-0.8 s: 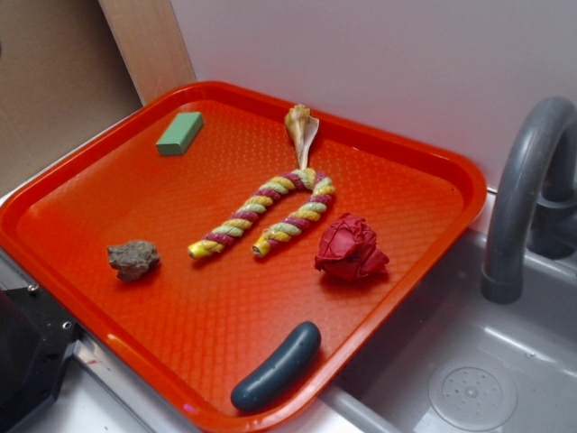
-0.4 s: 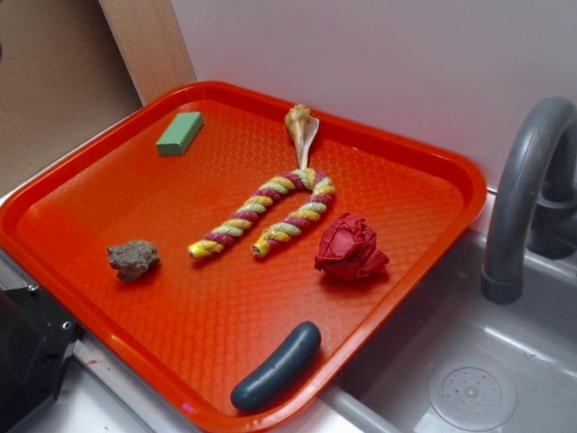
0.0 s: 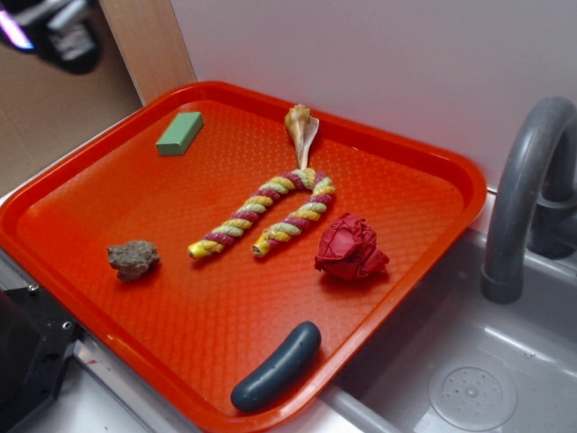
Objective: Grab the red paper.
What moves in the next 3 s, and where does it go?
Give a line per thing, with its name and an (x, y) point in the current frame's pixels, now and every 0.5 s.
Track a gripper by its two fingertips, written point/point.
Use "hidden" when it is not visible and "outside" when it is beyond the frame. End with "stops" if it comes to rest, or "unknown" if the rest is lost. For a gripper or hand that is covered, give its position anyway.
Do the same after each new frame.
crumpled red paper: (350, 249) (350, 249) (350, 249) (350, 244) (326, 231) (203, 88) (129, 2)
robot's right gripper: (43, 50)/(79, 64) (186, 98)/(240, 117) (281, 186)/(340, 215) (333, 227)/(389, 250) (321, 214)/(358, 227) (195, 77)/(234, 84) outside

